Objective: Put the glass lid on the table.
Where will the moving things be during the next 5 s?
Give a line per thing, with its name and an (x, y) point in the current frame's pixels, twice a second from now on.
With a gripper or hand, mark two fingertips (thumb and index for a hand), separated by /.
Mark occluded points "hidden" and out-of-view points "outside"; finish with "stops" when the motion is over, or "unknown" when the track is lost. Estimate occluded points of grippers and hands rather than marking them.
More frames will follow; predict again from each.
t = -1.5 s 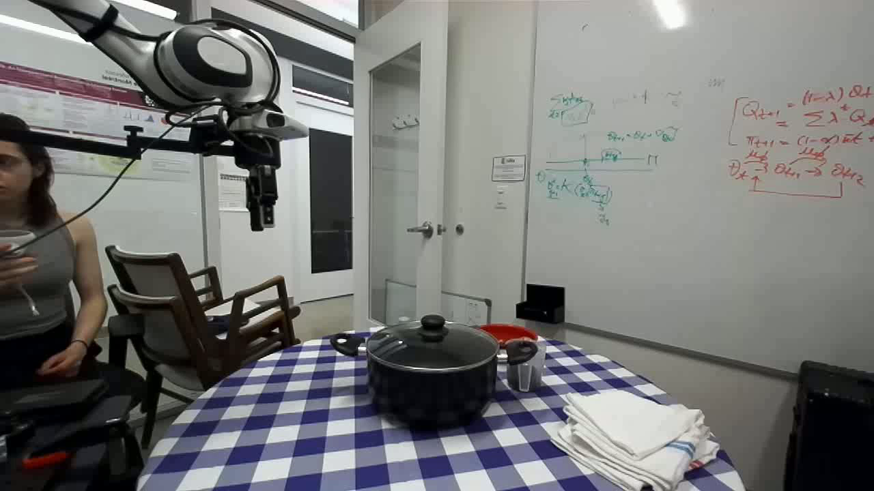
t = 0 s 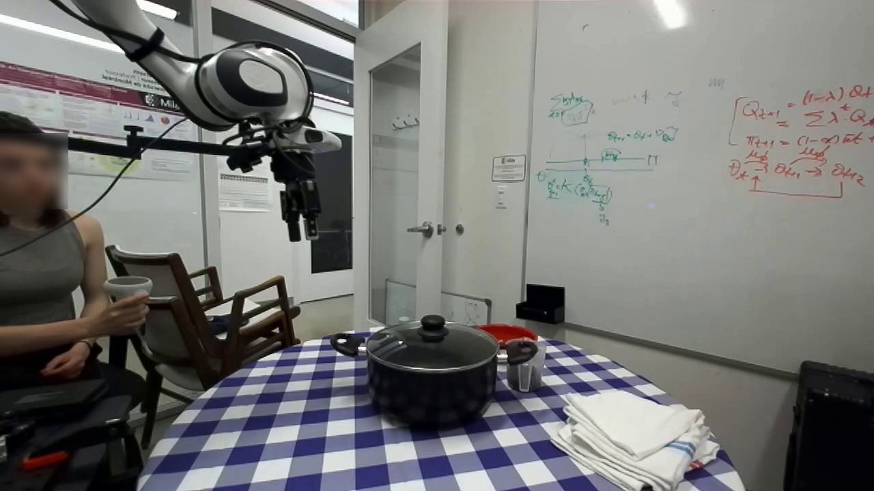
glass lid with black knob: (432, 344) (432, 344) (432, 344) (432, 344) (432, 344) (432, 344) (432, 344) (427, 298) (386, 249) (300, 285) (232, 360)
white VR controller: (127, 299) (162, 325) (167, 339) (155, 341) (148, 345) (144, 344) (134, 311) (84, 225) hidden hidden hidden
hand on the left: (138, 295)/(148, 307) (173, 320)/(183, 330) (175, 339)/(187, 344) (163, 342)/(175, 347) (152, 348)/(165, 353) (150, 348)/(162, 352) (139, 315)/(153, 321) (86, 222)/(105, 225) outside outside outside
gripper: (316, 240)/(300, 242) (387, 277)/(367, 275) (441, 303)/(416, 298) (450, 319)/(424, 312) (442, 322)/(418, 314) (435, 330)/(420, 324) (435, 330)/(422, 325) (433, 288)/(419, 285) (396, 226)/(382, 227) (295, 261)/(289, 259) (233, 335)/(241, 325)

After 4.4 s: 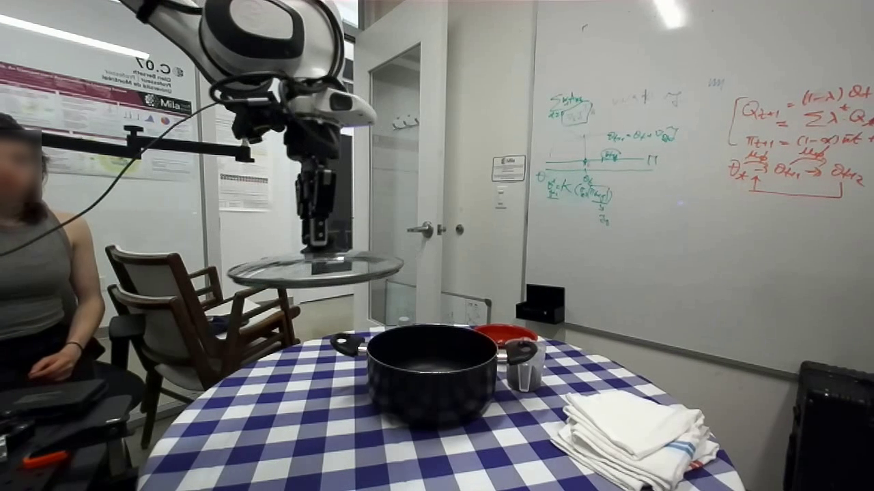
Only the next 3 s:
glass lid with black knob: (315, 269) (236, 349) (238, 391) (248, 423) (266, 442) (281, 456) (296, 469)
gripper: (321, 245)/(313, 245) (234, 325)/(240, 317) (235, 365)/(251, 354) (244, 395)/(261, 380) (261, 418)/(279, 401) (272, 441)/(292, 422) (284, 453)/(306, 430)

